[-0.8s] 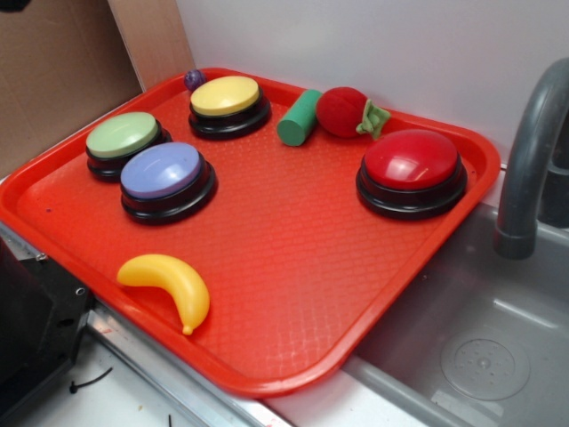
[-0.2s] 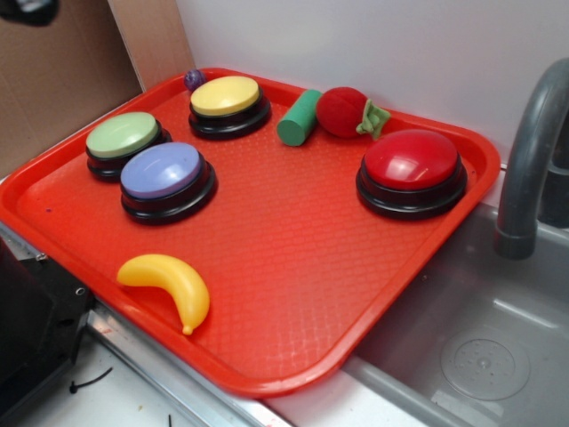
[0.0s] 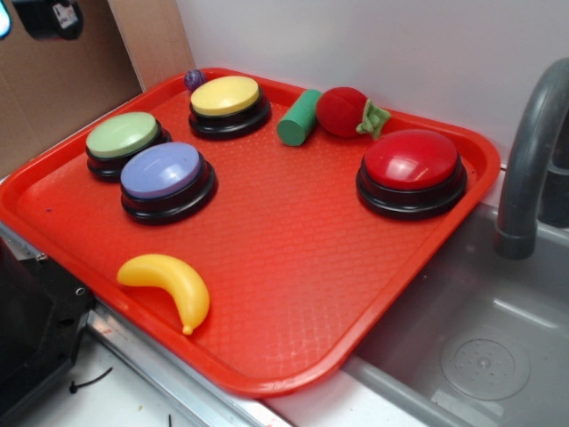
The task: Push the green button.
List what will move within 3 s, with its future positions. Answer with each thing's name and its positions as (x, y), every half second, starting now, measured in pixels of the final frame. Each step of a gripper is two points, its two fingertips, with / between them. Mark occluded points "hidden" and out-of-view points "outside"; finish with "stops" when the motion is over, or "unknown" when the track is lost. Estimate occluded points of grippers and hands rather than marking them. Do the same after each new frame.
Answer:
robot's right gripper: (5, 41)/(63, 43) (24, 84)/(78, 84) (75, 132)/(122, 136) (86, 134)/(134, 139) (60, 105)/(111, 108) (56, 80)/(108, 85) (58, 64)/(109, 67)

